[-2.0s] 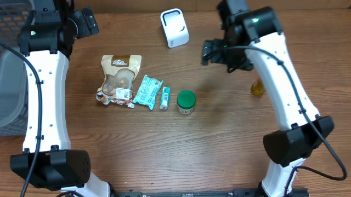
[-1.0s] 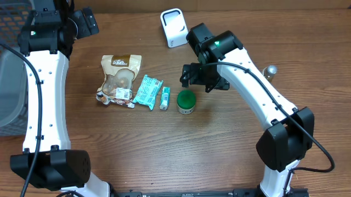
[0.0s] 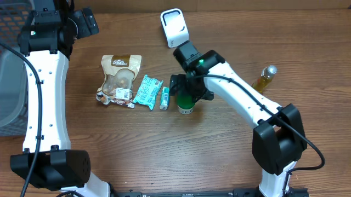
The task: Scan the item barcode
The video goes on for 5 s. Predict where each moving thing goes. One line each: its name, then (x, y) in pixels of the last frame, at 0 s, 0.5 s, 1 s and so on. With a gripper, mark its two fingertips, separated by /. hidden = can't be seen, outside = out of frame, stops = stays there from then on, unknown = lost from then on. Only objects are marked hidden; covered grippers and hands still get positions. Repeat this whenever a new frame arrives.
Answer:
green-lidded jar: (186, 102) (186, 102) (186, 102) (186, 102) (186, 102) (187, 102) (192, 101) (200, 100) (202, 100) (199, 99) (199, 99)
robot's right gripper: (174, 94)/(200, 96) (172, 93)/(198, 95) (172, 93)/(198, 95) (174, 95)/(200, 97) (177, 99)/(200, 101) (178, 98)/(200, 100) (184, 97)/(205, 99) (199, 89)/(218, 95) (194, 92)/(213, 99) (192, 93)/(209, 99) (192, 97)/(214, 104)

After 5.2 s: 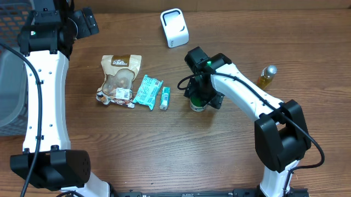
robot's right gripper: (192, 98)/(212, 105) (192, 95)/(208, 100) (189, 96)/(208, 96) (185, 92)/(209, 101) (183, 94)/(205, 107) (186, 96)/(205, 107) (187, 96)/(205, 108) (187, 98)/(204, 105) (189, 102)/(205, 104) (189, 102)/(205, 102) (189, 103)/(204, 99)

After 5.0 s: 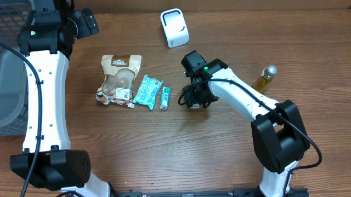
robot's right gripper: (189, 103)/(204, 99) (184, 97)/(203, 94) (181, 90)/(205, 97) (186, 89)/(204, 101) (190, 92)/(203, 102) (190, 97)/(205, 100) (185, 95)/(206, 98) (187, 99)/(205, 101) stops

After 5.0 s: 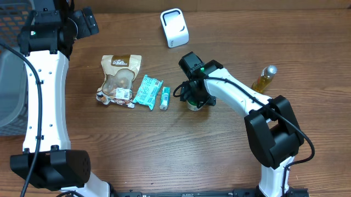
green-lidded jar: (195, 99) (195, 99) (195, 99) (195, 99) (195, 99) (200, 101) (194, 101) (186, 104) (187, 103) (185, 82) (180, 48)
robot's right gripper: (186, 99)/(205, 101) (186, 97)/(205, 100) (186, 97)/(205, 100) (186, 98)/(205, 100) (189, 99)/(204, 101) (195, 94)/(210, 98) (186, 98)/(200, 106) (174, 99)/(188, 110) (174, 98)/(187, 109) (195, 81)/(209, 86) (185, 25)/(200, 26)

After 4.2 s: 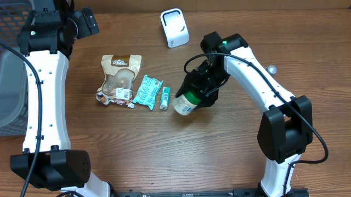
green-lidded jar: (188, 102) (183, 69) (178, 35) (174, 4) (175, 2) (176, 5) hidden (228, 88) (233, 91) (236, 94) (236, 94)
robot's right gripper: (179, 98)/(193, 107) (195, 64)/(209, 67) (178, 10)/(192, 11) (170, 5)/(183, 4) (170, 3)/(183, 2) (171, 8)/(183, 7) (190, 17)/(206, 16) (214, 82)/(229, 82) (228, 92)/(244, 93) (224, 85)/(247, 87) (195, 61)/(217, 62)

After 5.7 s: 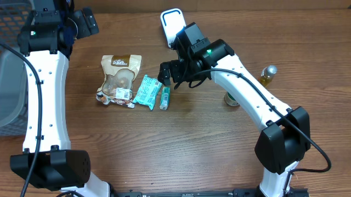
small teal tube-shaped pack: (165, 98) (165, 98) (165, 98) (165, 98) (165, 98) (165, 98) (165, 98) (165, 98) (169, 97) (181, 95) (190, 94)
robot's right gripper: (162, 80)/(186, 76) (162, 79)/(186, 76) (162, 80)/(186, 76) (164, 80)/(184, 77) (168, 80)/(189, 78) (169, 82)/(189, 81) (155, 98)/(173, 96) (160, 96)/(175, 96) (163, 97)/(172, 97) (176, 97)/(177, 97) (191, 92)/(192, 92)

